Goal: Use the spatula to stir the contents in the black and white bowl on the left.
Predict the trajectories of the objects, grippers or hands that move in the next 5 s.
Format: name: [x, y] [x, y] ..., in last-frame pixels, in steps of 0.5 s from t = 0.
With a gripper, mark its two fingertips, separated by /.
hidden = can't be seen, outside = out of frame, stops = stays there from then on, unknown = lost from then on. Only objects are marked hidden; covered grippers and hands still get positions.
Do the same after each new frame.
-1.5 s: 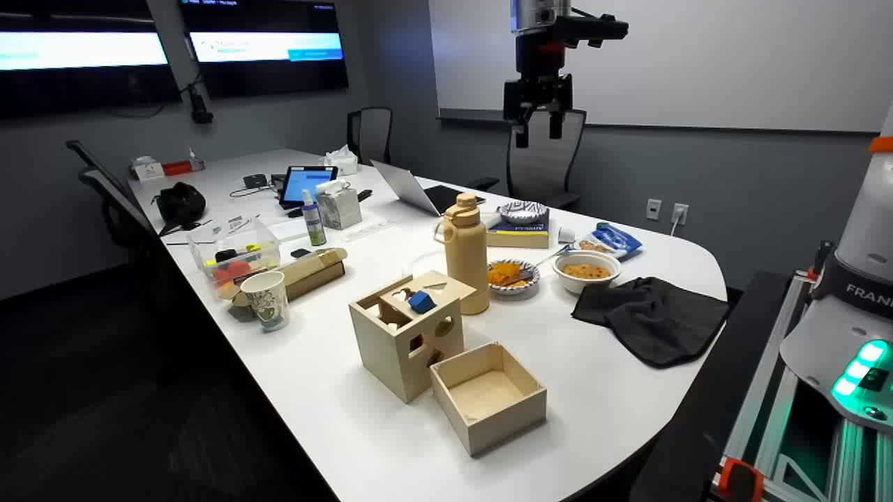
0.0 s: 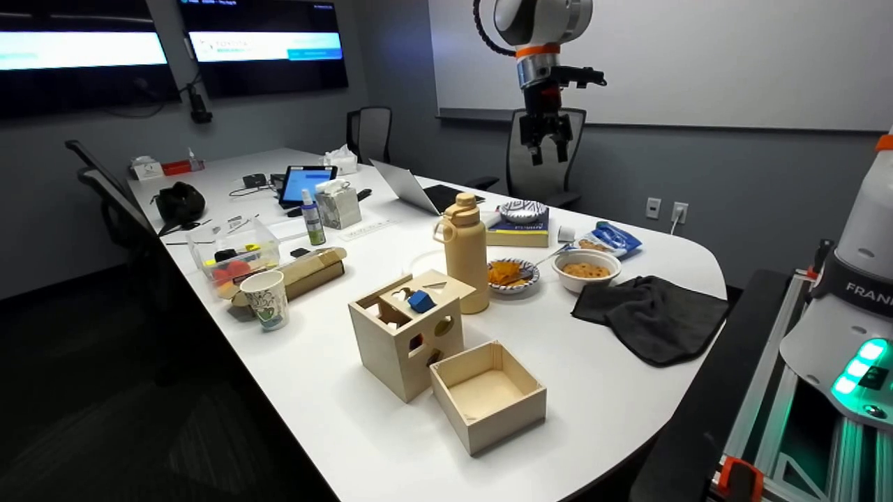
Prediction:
gripper: [563, 163]/[541, 167] [571, 207]/[550, 206] [581, 230]/[559, 225] [581, 237]/[557, 227] [582, 250]/[556, 240] [580, 251]/[553, 240] [576, 252]/[549, 241] [574, 256]/[547, 245] [573, 257]/[545, 246] [576, 252]/[548, 241] [574, 247]/[546, 237]

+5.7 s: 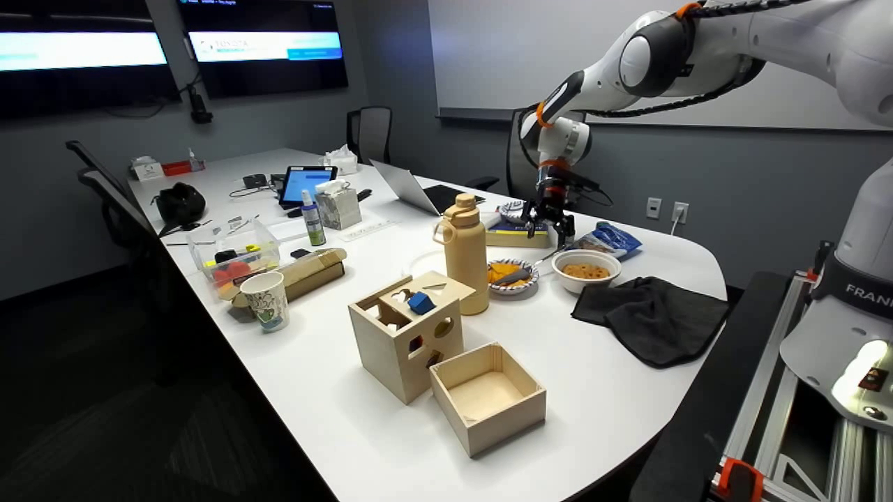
metal spatula: [529, 268] [529, 268] [530, 269] [530, 267] [531, 266] [532, 264] [530, 262] [527, 258] [526, 251] stops
gripper: [562, 249]/[534, 240] [562, 258]/[533, 247] [561, 261]/[533, 249] [559, 260]/[542, 254] [555, 255]/[550, 254] [552, 250]/[550, 249] [549, 248]/[548, 247] [544, 241]/[543, 240] [542, 235]/[541, 234] stops

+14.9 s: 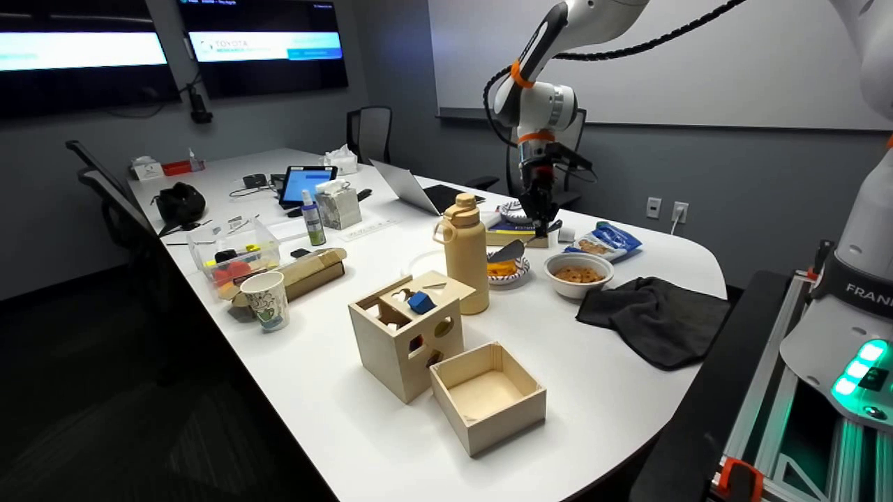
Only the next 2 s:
gripper: [544, 239]/[543, 239] [547, 245]/[546, 245] [547, 252]/[546, 252] stops

